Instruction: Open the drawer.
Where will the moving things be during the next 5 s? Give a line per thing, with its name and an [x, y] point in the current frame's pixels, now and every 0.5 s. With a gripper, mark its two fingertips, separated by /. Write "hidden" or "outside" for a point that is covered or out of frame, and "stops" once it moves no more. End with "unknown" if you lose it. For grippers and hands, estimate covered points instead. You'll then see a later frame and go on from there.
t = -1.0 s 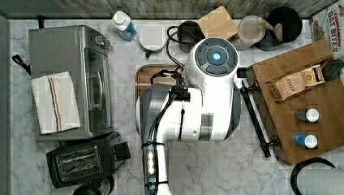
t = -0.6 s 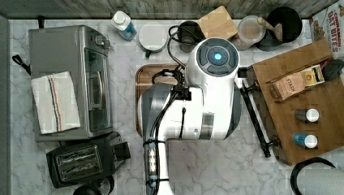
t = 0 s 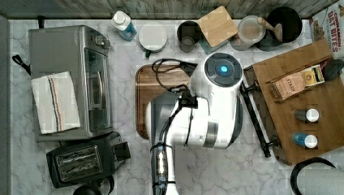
wooden drawer with black handle: [293, 106] [293, 106] [293, 106] [293, 106] [293, 106] [293, 106] [293, 106] [292, 107] [289, 108] [286, 109] [279, 112]
gripper: [207, 106]/[181, 101] [223, 113]/[200, 119] [256, 104]/[232, 112] [274, 106]/[249, 114] [275, 106]/[251, 115] [264, 117]/[242, 125] [264, 118]/[242, 123] [261, 116]/[240, 122] [261, 114]/[240, 122] [255, 117]/[235, 125] [248, 119]/[228, 127]

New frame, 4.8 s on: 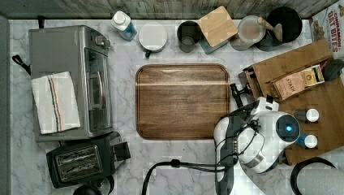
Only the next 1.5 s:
wooden drawer with black handle: [285, 109] [270, 115] [255, 121] [243, 125]
gripper: [251, 118]/[231, 127] [238, 123]/[218, 132] [216, 130]/[197, 139] [208, 133]/[189, 142]

